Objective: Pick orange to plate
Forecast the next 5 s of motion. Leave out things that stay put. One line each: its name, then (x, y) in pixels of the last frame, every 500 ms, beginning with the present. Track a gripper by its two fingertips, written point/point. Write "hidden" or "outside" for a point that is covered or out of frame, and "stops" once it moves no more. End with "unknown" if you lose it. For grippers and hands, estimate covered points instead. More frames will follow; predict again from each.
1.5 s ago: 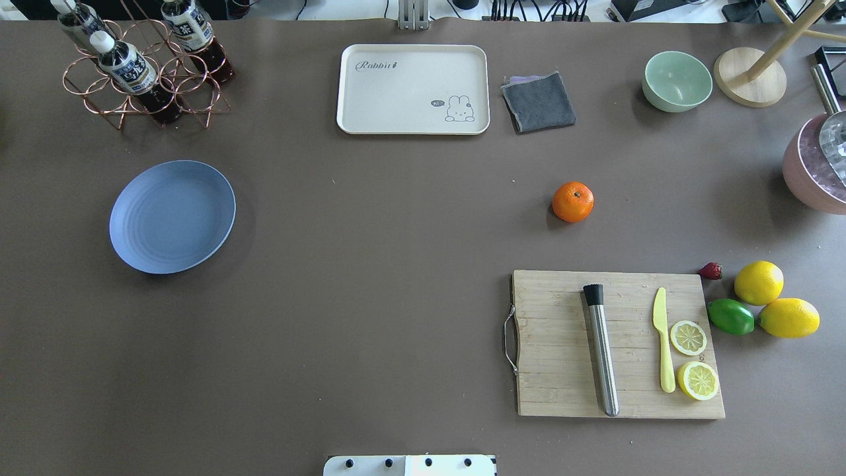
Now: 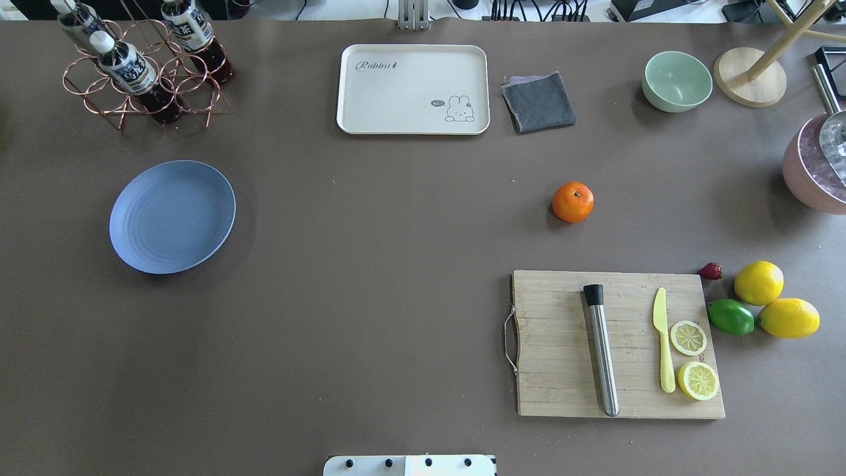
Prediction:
robot's left gripper: outside outside outside outside outside outside outside outside outside outside outside/(28, 187)

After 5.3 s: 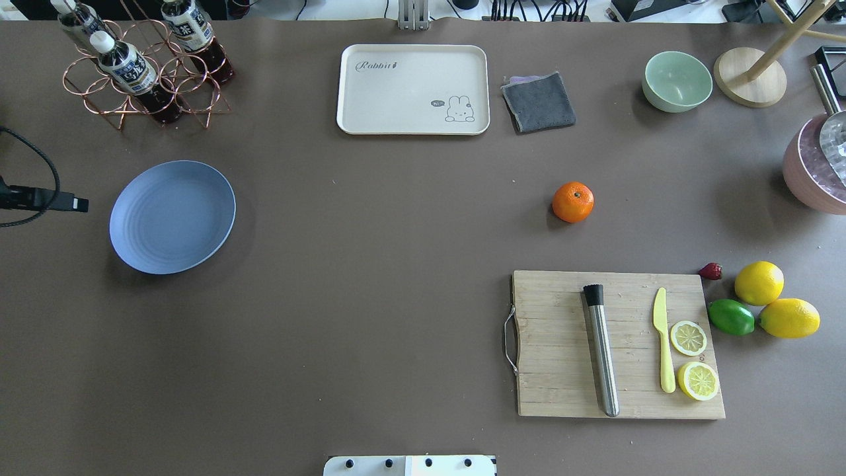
blue plate: (173, 217) (173, 217) (173, 217) (173, 217) (175, 236) (227, 237) (293, 232) (359, 228) (397, 237) (422, 254) (422, 254)
robot's left gripper: (45, 202)/(85, 205) (87, 221)/(124, 222) (96, 230)/(132, 232) (111, 241)/(139, 243) (119, 239)/(125, 239) (129, 206)/(130, 206) (192, 183)/(194, 182) (287, 220)/(289, 220) (348, 258)/(350, 257) (348, 259)/(359, 255) (326, 255)/(369, 241)
robot's right gripper: outside (818, 169)/outside (793, 170)/(842, 174) (787, 168)/(835, 173) (784, 165)/(831, 171) (777, 161)/(824, 167) (720, 155)/(767, 162) (648, 156)/(695, 165) (599, 169)/(646, 177) (568, 182)/(615, 188) (546, 193)/(591, 197)

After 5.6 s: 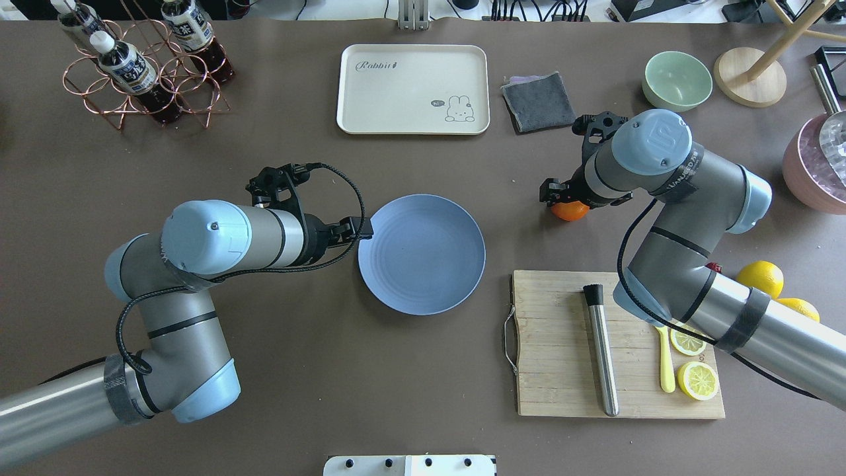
orange: (571, 202) (526, 205) (482, 214) (438, 240) hidden (422, 246) stops
robot's left gripper: (322, 245)/(365, 232) (260, 204)/(305, 205) (156, 175)/(201, 186) (84, 142)/(132, 150) (18, 124)/(66, 134) outside/(42, 132) outside outside outside outside outside
robot's right gripper: (542, 201)/(578, 203) (515, 191)/(553, 195) (448, 214)/(488, 220) (411, 238)/(451, 242) (402, 245)/(441, 249) (385, 237)/(434, 245) (414, 197)/(467, 208) (573, 165)/(629, 169) (772, 158)/(828, 154) outside outside

